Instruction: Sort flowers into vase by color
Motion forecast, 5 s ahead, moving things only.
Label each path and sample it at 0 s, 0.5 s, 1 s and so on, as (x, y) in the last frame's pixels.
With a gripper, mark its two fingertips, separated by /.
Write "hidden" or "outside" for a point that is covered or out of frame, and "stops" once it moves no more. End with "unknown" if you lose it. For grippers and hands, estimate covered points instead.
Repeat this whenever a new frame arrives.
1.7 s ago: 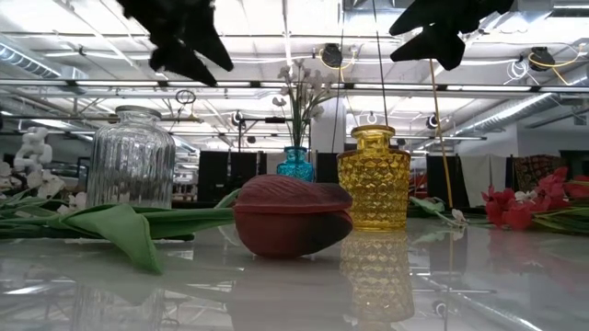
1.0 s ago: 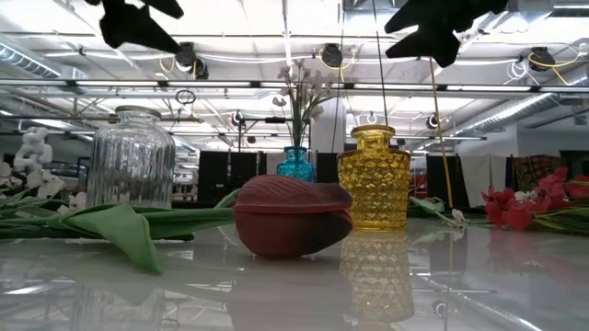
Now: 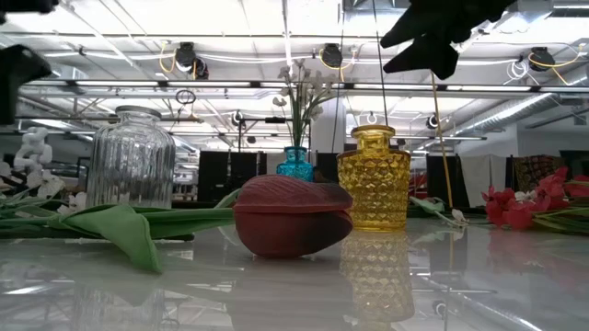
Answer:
white flower sprig: (23, 200) (23, 200) (23, 199) (19, 190) (16, 139) (59, 64) (157, 30) (201, 30) (210, 33) (202, 32) (189, 23)
robot's left gripper: (10, 124)/outside outside outside outside outside outside outside outside (220, 1)/(219, 2) (220, 1)/(219, 2) outside
robot's right gripper: (380, 45)/(383, 69) (380, 45)/(383, 69) (380, 45)/(383, 69) (378, 41)/(380, 65) (376, 37)/(379, 62) (338, 20)/(342, 47) outside outside/(282, 9) (247, 2)/(262, 40) outside/(240, 35) (234, 16)/(235, 18)

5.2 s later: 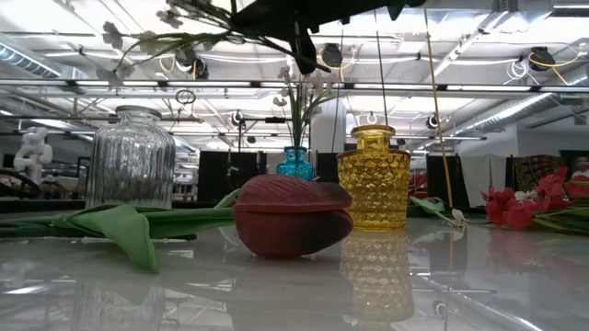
white flower sprig: (195, 32) (237, 15) (296, 2) (354, 2) hidden (418, 3) (417, 3) (413, 3) (366, 3) (357, 3) (351, 3)
robot's right gripper: (237, 25)/(237, 26) (266, 14)/(266, 15) outside outside outside outside outside outside outside outside outside

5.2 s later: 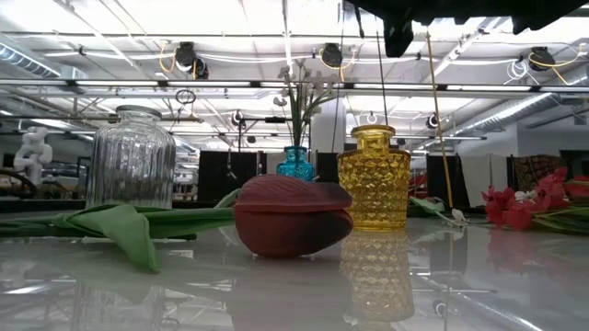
white flower sprig: (350, 3) (350, 3) (350, 3) (347, 3) (335, 10) (308, 25) (282, 40) (276, 59) (279, 72) (282, 85) (282, 95)
robot's left gripper: outside outside outside outside outside (281, 4)/(282, 3) (269, 41)/(269, 40) (279, 62)/(280, 61) (277, 76)/(277, 75) (282, 101)/(283, 100) (273, 120)/(281, 115)
robot's right gripper: outside outside outside outside (347, 2)/(346, 16) (352, 3)/(351, 21) (351, 9)/(351, 26) stops

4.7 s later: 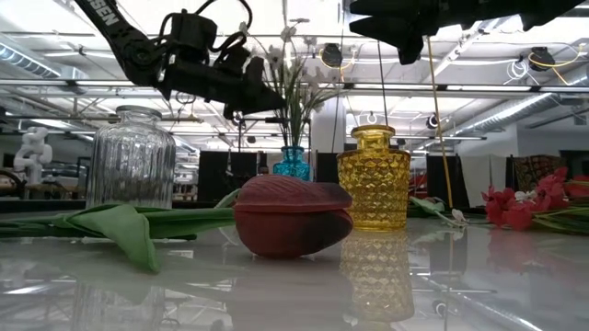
white flower sprig: (284, 90) (281, 98) (269, 97) (267, 97) (274, 99) (267, 97) (270, 98) (280, 98) (278, 98) (271, 98) (265, 98)
robot's left gripper: (280, 104)/(284, 101) (266, 119)/(276, 112) (226, 97)/(236, 91) (249, 93)/(257, 89) (248, 107)/(260, 101) (237, 89)/(249, 82) (248, 91)/(259, 86) (249, 99)/(258, 87) (249, 93)/(257, 89) (231, 86)/(236, 82) (216, 90)/(224, 89)
robot's right gripper: (351, 10)/(350, 27) (351, 16)/(351, 32) (352, 20)/(351, 36) (349, 17)/(349, 33) (349, 19)/(349, 34) (350, 26)/(351, 42) (350, 26)/(351, 42) (350, 26)/(351, 42) (353, 37)/(353, 51) (355, 47)/(355, 60) (355, 46)/(355, 59)

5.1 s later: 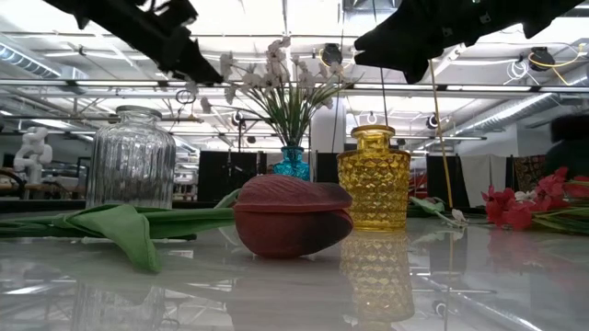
robot's left gripper: (213, 82)/(220, 81) (189, 57)/(199, 49) (203, 64)/(206, 48) (226, 71)/(235, 70) (217, 80)/(226, 83) (210, 67)/(217, 65) (238, 63)/(244, 60) (236, 80)/(245, 83) (228, 46)/(236, 42) (224, 18)/(225, 3) (218, 12)/outside
robot's right gripper: (355, 46)/(355, 59) (355, 46)/(355, 59) (355, 46)/(355, 59) (354, 44)/(354, 57) (355, 45)/(355, 58) (357, 49)/(356, 62) (356, 46)/(355, 60) (356, 47)/(355, 60) (366, 55)/(366, 70) (426, 69)/(425, 88) (505, 87)/(505, 112)

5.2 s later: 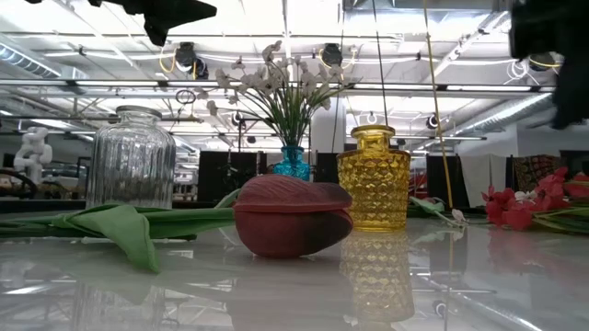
red flower bunch: (548, 205) (548, 205) (542, 208) (512, 202) (512, 207) (513, 210) (512, 210) (514, 211) (510, 211) (492, 210) (492, 210)
white flower sprig: (561, 204) (561, 204) (559, 205) (543, 188) (544, 197) (545, 202) (545, 202) (547, 205) (504, 208) (477, 143) (446, 51)
robot's right gripper: (557, 100)/(557, 125) outside outside (568, 176)/(569, 178) outside outside outside outside (576, 209)/(577, 209) (500, 141)/(500, 141) (454, 20)/(454, 20)

